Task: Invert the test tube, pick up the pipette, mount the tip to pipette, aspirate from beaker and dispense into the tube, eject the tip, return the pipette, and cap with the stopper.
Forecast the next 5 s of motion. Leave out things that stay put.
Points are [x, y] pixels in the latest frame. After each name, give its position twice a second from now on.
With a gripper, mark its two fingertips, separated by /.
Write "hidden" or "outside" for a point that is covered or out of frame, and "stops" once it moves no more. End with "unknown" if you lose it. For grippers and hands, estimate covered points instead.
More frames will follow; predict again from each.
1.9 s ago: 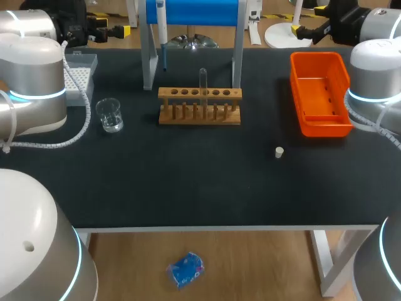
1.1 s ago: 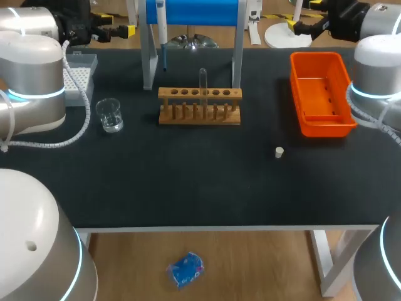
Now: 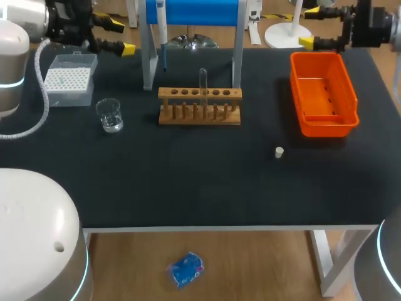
robot's left gripper: [125, 29]/[134, 46] [143, 53]/[150, 73] [147, 58]/[154, 77] stops
robot's right gripper: [297, 39]/[302, 16] [280, 70]/[279, 48] [271, 76]/[267, 55] [245, 85]/[241, 65] [218, 88]/[214, 68] [205, 89]/[200, 69] [197, 88]/[194, 75] [195, 84]/[194, 78] [197, 82]/[196, 77] [198, 81]/[197, 76] [198, 78]/[197, 73]

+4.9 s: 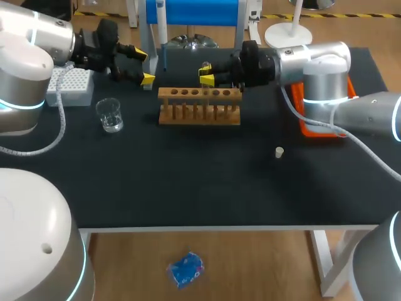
clear glass test tube: [206, 87] [206, 82] [206, 78] [207, 72] [208, 69] [212, 72] [217, 75] [221, 75] [223, 77] [223, 83] [218, 84]
robot's left gripper: [147, 58]/[154, 77] [147, 58]/[154, 77] [147, 58]/[154, 77] [147, 58]/[154, 77] [147, 58]/[154, 77] [153, 43]/[159, 69] [153, 44]/[158, 76] [158, 48]/[161, 83] [168, 61]/[168, 93] [166, 68]/[166, 94] [187, 77]/[184, 103]
robot's right gripper: [198, 79]/[197, 74] [198, 74]/[197, 69] [198, 70]/[197, 65] [198, 63]/[197, 58] [200, 55]/[199, 50] [205, 52]/[204, 50] [209, 48]/[207, 47] [212, 49]/[210, 52] [211, 50]/[210, 56] [212, 54]/[212, 60] [206, 60]/[205, 66]

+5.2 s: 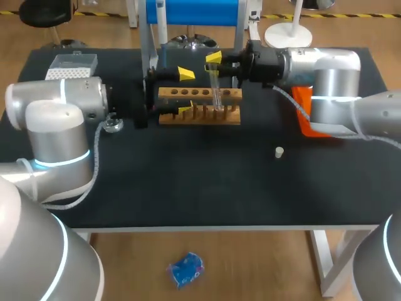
clear glass test tube: [215, 84] [211, 83] [206, 82] [204, 82] [204, 82] [204, 82] [195, 76] [186, 71] [184, 63] [192, 66] [197, 67]
robot's left gripper: [194, 78]/[192, 104] [207, 79]/[205, 103] [211, 80]/[209, 102] [212, 83]/[210, 101] [213, 87]/[211, 97] [213, 89]/[212, 95] [203, 76]/[202, 83] [192, 70]/[191, 78] [191, 60]/[189, 68] [202, 53]/[201, 59] [205, 53]/[205, 59]
robot's right gripper: [204, 60]/[203, 66] [199, 58]/[198, 64] [194, 56]/[193, 63] [193, 57]/[192, 63] [192, 57]/[191, 63] [193, 55]/[192, 64] [206, 46]/[204, 65] [229, 53]/[226, 59] [230, 62]/[229, 57] [246, 88]/[245, 70] [246, 95]/[246, 72]

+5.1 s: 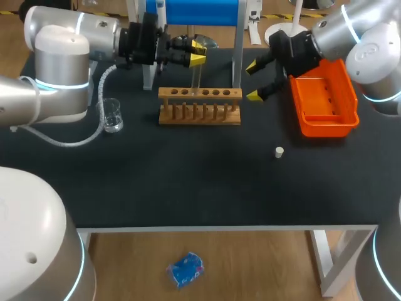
clear glass test tube: [197, 67] [202, 67] [206, 67] [207, 68] [206, 69] [206, 72] [206, 74] [206, 77] [205, 79] stops
robot's left gripper: [206, 51]/[205, 57] [214, 45]/[213, 51] [214, 47]/[214, 52] [213, 48]/[213, 54] [212, 51]/[212, 57] [213, 53]/[213, 58] [213, 56]/[213, 61] [212, 60]/[212, 65] [212, 63]/[211, 68] [211, 66]/[211, 71] [211, 68]/[211, 73]
robot's right gripper: [246, 97]/[246, 74] [247, 104]/[245, 80] [245, 105]/[240, 83] stops

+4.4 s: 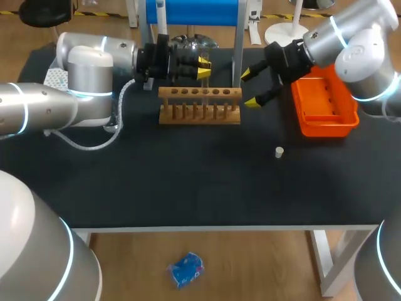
robot's left gripper: [211, 65]/[211, 70] [211, 68]/[211, 72] [211, 69]/[211, 73] [200, 55]/[202, 72] [174, 47]/[181, 65] [164, 49]/[175, 68] [152, 48]/[166, 65] [114, 57]/[134, 70] [80, 63]/[104, 72] [59, 69]/[87, 76] [57, 71]/[86, 78]
robot's right gripper: [245, 105]/[240, 82] [245, 105]/[240, 82] [245, 105]/[240, 82] [245, 105]/[240, 82] [245, 105]/[240, 82] [245, 105]/[240, 82] [243, 105]/[239, 83] [245, 121]/[240, 96] [247, 149]/[240, 122] [254, 152]/[244, 125] [254, 151]/[245, 125]

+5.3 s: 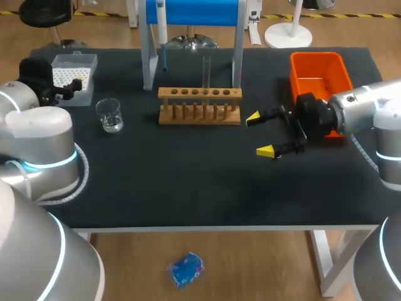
robot's left gripper: [51, 74]/[79, 79] [46, 71]/[73, 76] [51, 73]/[67, 76] [54, 74]/[67, 77] [56, 75]/[66, 77] [58, 76]/[65, 78] [61, 77]/[63, 77] [61, 76]/[64, 77] [60, 73]/[62, 74] [58, 67]/[60, 67] [55, 59]/[58, 59]

